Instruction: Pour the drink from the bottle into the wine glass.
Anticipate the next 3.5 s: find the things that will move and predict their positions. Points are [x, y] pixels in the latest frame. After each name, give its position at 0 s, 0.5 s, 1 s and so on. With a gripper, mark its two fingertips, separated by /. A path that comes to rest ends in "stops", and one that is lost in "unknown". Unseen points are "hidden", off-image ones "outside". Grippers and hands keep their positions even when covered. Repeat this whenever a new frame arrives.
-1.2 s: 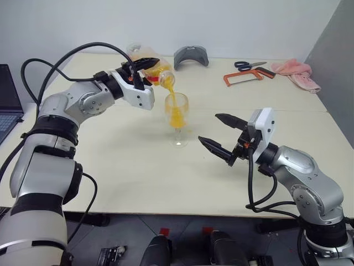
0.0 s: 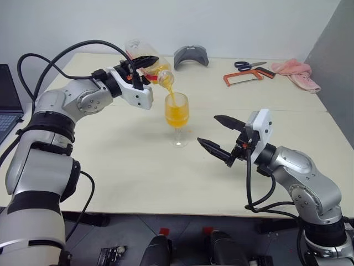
clear plastic juice bottle: [148, 63] [149, 62] [149, 62] [152, 65] [131, 84] [113, 110] [109, 114] [108, 114]
left gripper: [159, 58]/[153, 75] [159, 57]/[153, 75] [160, 57]/[154, 74] [160, 57]/[154, 73] [139, 80]/[124, 83] [119, 104]/[101, 105] [118, 115]/[95, 114] [118, 124]/[92, 121]
right gripper: [213, 117]/[197, 138] [212, 118]/[196, 139] [212, 118]/[196, 140] [212, 117]/[195, 139] [201, 120]/[186, 145] [185, 122]/[171, 148] [186, 126]/[172, 151] [197, 138]/[183, 161]

